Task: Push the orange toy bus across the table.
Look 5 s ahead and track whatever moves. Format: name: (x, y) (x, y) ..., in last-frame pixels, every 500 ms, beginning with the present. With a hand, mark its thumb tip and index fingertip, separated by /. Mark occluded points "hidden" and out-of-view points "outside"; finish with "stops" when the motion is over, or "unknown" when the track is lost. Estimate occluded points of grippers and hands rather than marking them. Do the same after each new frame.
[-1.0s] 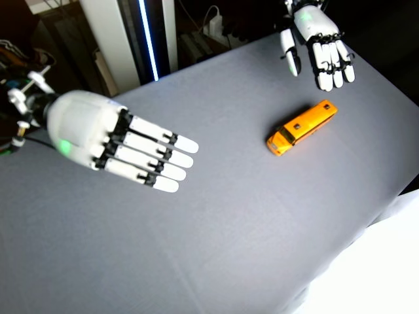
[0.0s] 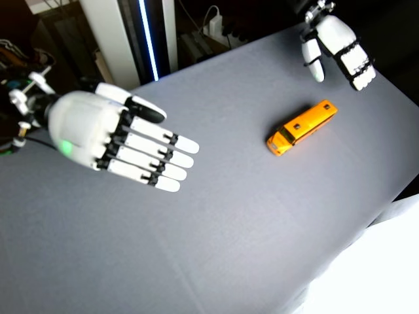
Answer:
orange toy bus: (302, 128) (302, 128) (297, 131) (280, 142) (265, 153) (251, 162) (242, 169) (227, 180) (214, 190) (201, 199) (194, 204)
right robot hand: (320, 80)/(357, 88) (306, 91)/(340, 104) (296, 95)/(331, 109) (286, 98)/(320, 116) (277, 101)/(309, 121) (267, 105)/(296, 127) (251, 110)/(278, 138) (240, 112)/(267, 142) (244, 103)/(277, 132) (249, 93)/(287, 121) (251, 88)/(293, 115)

